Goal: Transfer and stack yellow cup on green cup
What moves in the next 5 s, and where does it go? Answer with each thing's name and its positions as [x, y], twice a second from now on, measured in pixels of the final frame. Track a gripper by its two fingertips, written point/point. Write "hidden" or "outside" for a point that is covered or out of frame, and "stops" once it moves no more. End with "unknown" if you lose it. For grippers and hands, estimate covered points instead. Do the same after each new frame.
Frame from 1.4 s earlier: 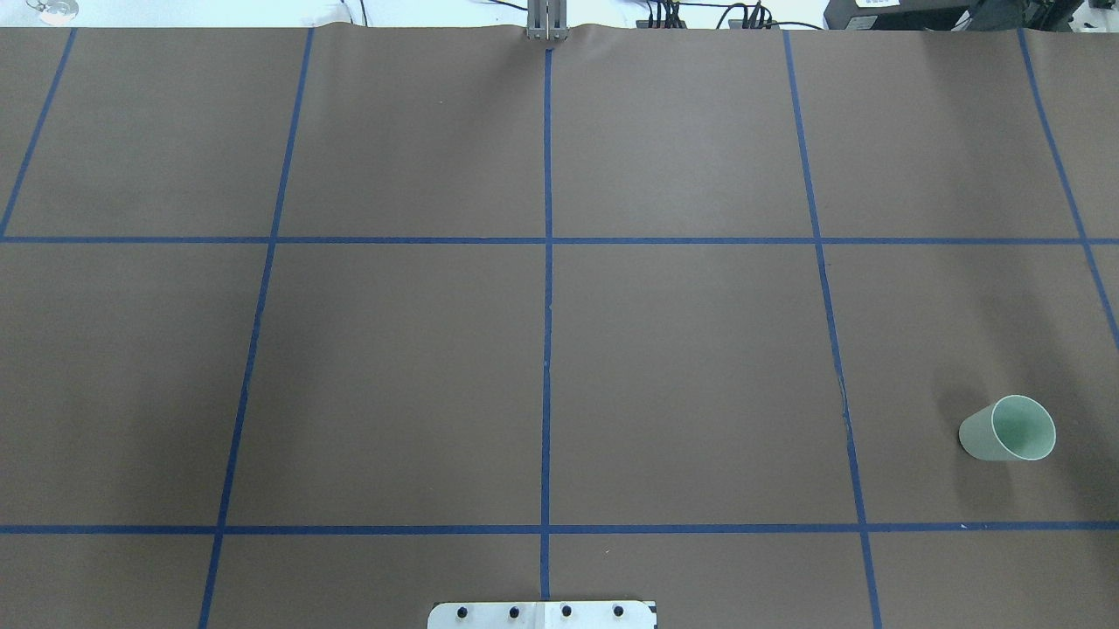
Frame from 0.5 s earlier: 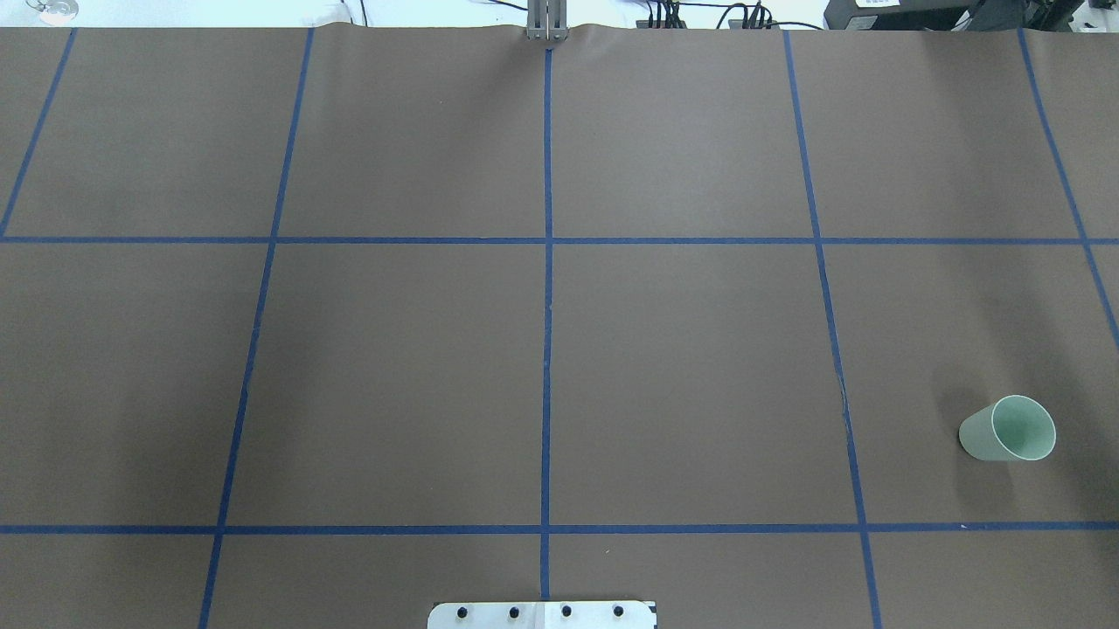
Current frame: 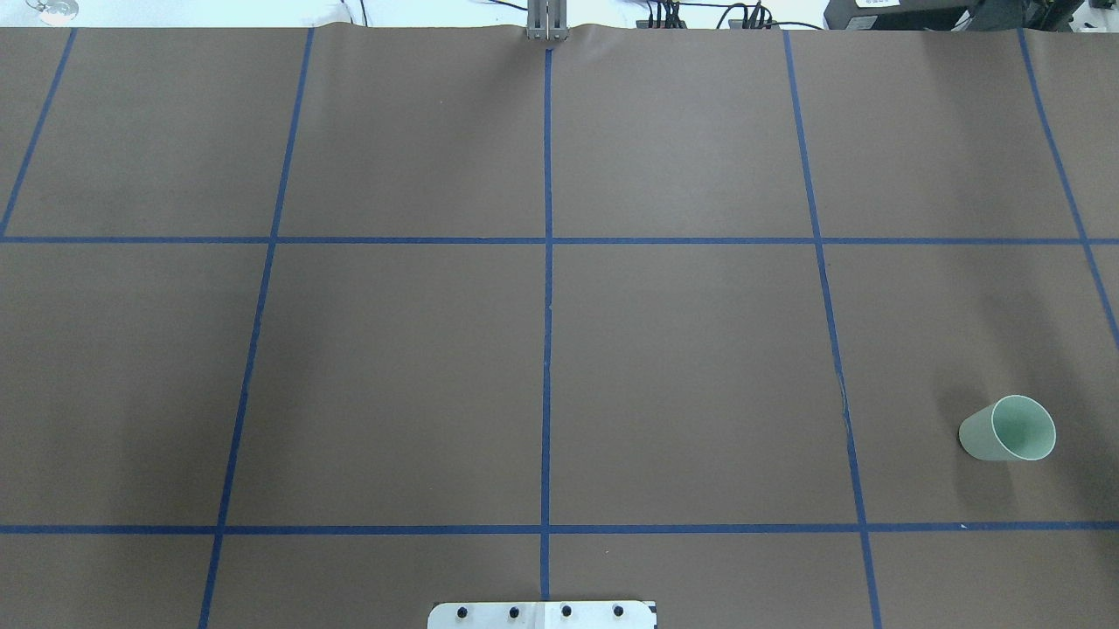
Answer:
robot's left gripper: outside outside outside outside outside/[2, 260] outside outside outside outside outside outside
robot's right gripper: outside outside outside outside [1103, 224]/outside [1079, 234]/outside [1034, 252]/[1094, 249] [1016, 256]/[1074, 250] [1012, 258]/[1070, 252] stops

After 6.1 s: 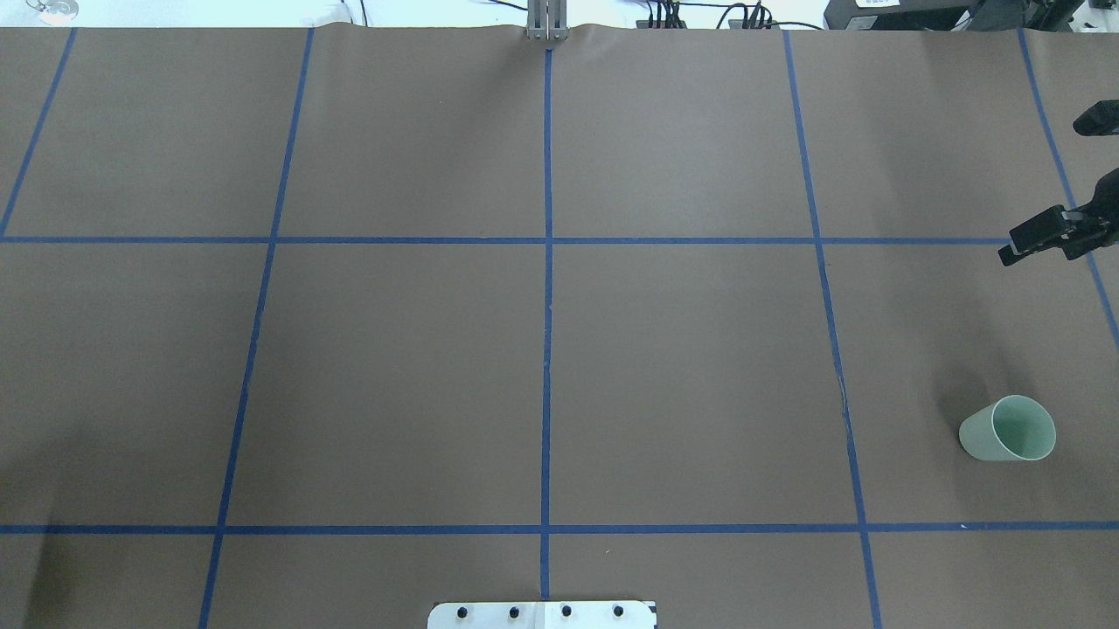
yellow cup: hidden hidden hidden hidden hidden [40, 189] [211, 189] [389, 213] [508, 227] [558, 225] [574, 217]
robot's left gripper: outside outside outside outside outside [8, 211]/[58, 195] [205, 187]/[253, 185] [390, 214]/[435, 224] [500, 224]/[542, 246] [547, 211]/[586, 240] [563, 205]/[602, 234]
robot's right gripper: [1002, 261]/[1061, 256] [989, 249]/[1048, 246] [978, 238]/[1038, 237] [973, 235]/[1034, 236] [972, 234]/[1033, 237] [968, 231]/[1029, 235] [956, 219]/[1016, 222] [903, 186]/[964, 190] [778, 159]/[840, 169] [683, 182]/[747, 195] [619, 198]/[685, 216]

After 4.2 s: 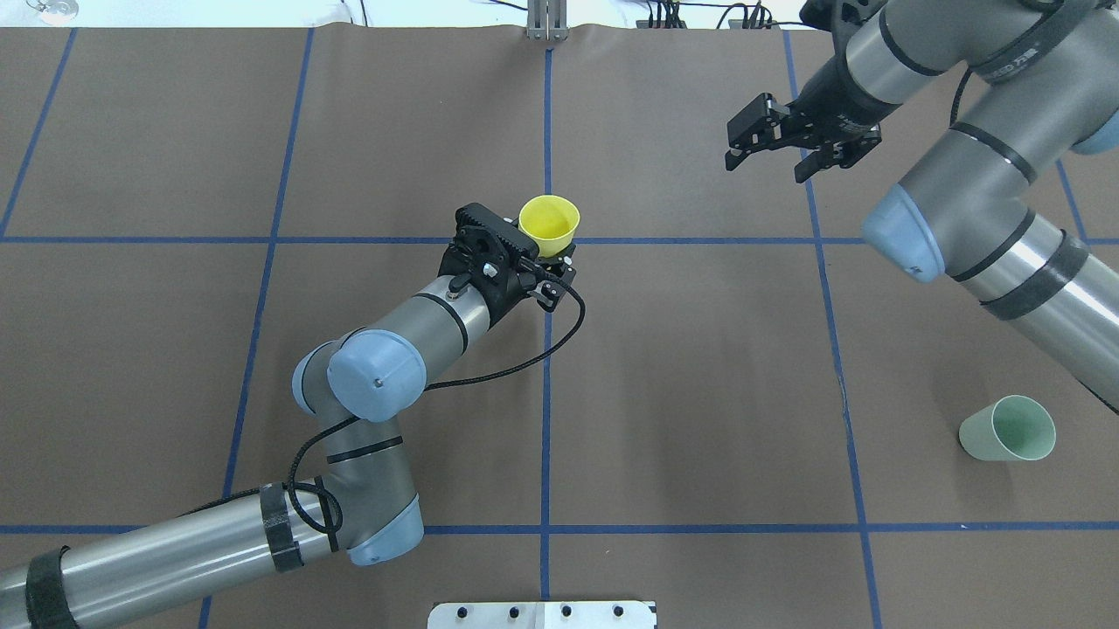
yellow cup: [549, 229] [565, 221] [575, 217] [574, 218] [574, 220] [573, 223] [575, 228] [574, 230] stops
robot's left gripper: [530, 219]/[570, 246] [560, 205]/[599, 234] [563, 205]/[602, 234] [562, 205]/[602, 233] [564, 208]/[603, 236] [563, 210]/[602, 239] [564, 212]/[602, 243] [561, 214]/[598, 246] stops
robot's right gripper: [731, 166]/[794, 178] [652, 195]/[717, 210] [597, 192]/[663, 212] [585, 189]/[642, 208] [580, 196]/[626, 214] [579, 203]/[619, 218] [576, 214]/[614, 227] [580, 218]/[616, 230] [582, 223]/[611, 233] [586, 227]/[607, 233] [596, 231]/[598, 232]

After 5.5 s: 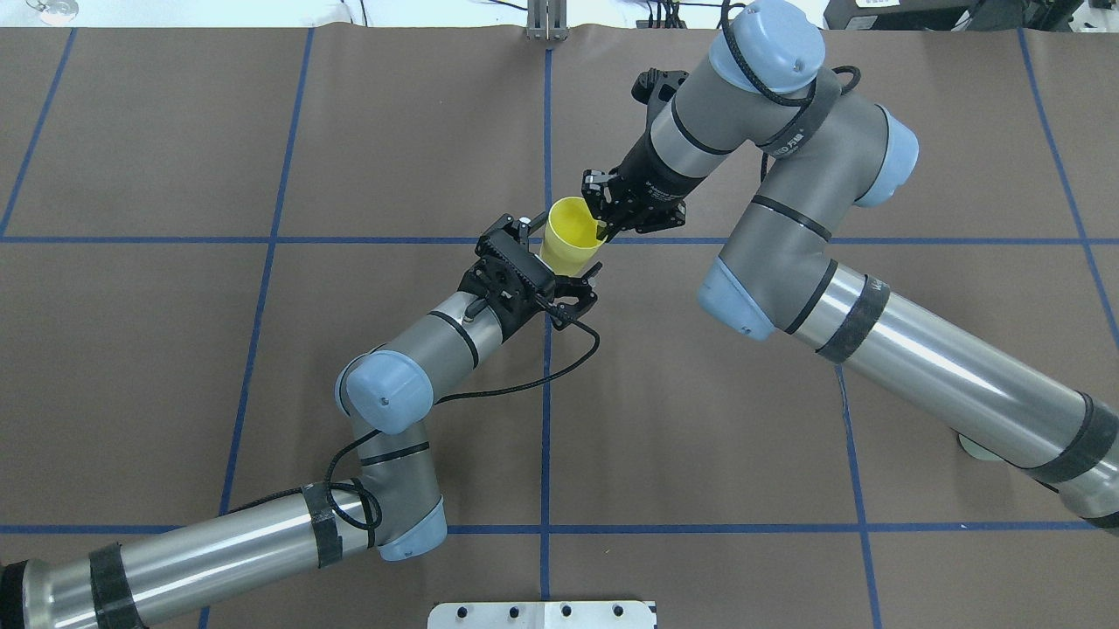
yellow cup: [572, 236] [675, 226] [778, 215] [903, 232] [1031, 322] [1068, 381] [1056, 386] [1051, 398] [1051, 404] [1053, 408] [1056, 412]
robot's left gripper: [552, 217]/[601, 263] [552, 217]/[602, 264] [547, 206]/[597, 251] [476, 130]/[534, 162] [415, 87]/[474, 103] [412, 90]/[471, 100] stops
robot's right gripper: [602, 235]/[603, 236] [630, 235]/[632, 236] [756, 186]/[758, 187] [937, 230]/[939, 231] [1093, 328]/[1095, 328] [1111, 381]/[1113, 381] [1095, 384]/[1097, 384] [1089, 394]/[1091, 394] [1093, 403]/[1095, 403] stops

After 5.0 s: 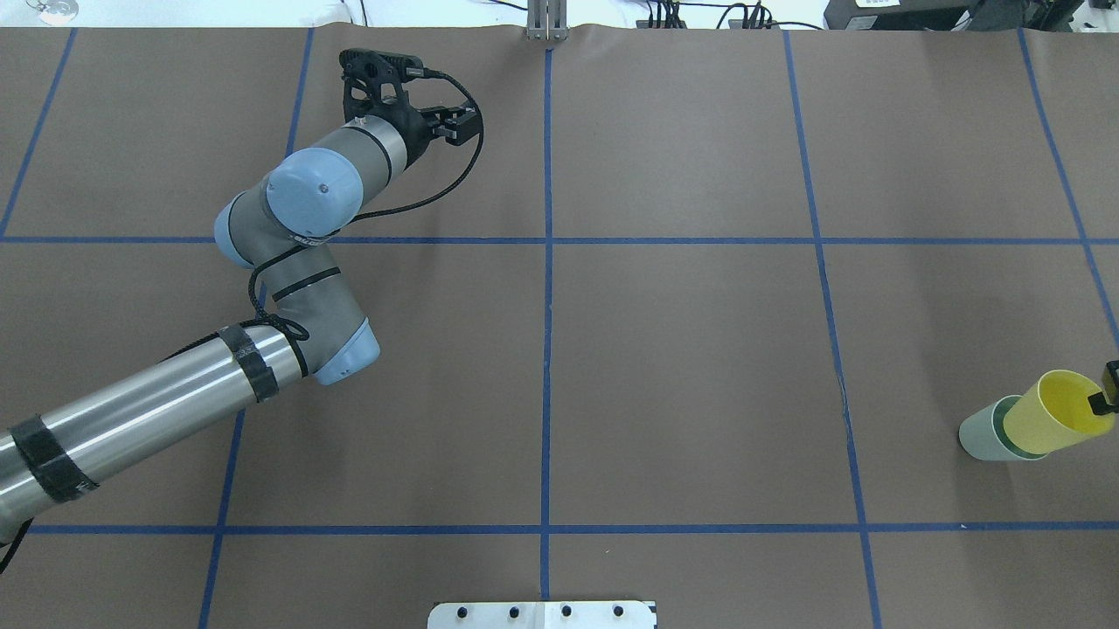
yellow cup: [1056, 412] [1029, 423] stops
robot's left gripper: [414, 96]/[473, 106] [414, 96]/[473, 106] [392, 97]/[450, 107] [308, 85]/[367, 94] [179, 51]/[243, 66] [21, 39]/[85, 58] outside outside outside outside outside
robot's right gripper: [1094, 409]/[1096, 409] [1080, 408]/[1102, 409] [1037, 369]/[1104, 370] [997, 250]/[1068, 249] [1033, 174]/[1102, 178] [1077, 171]/outside [1108, 161]/outside outside outside outside outside

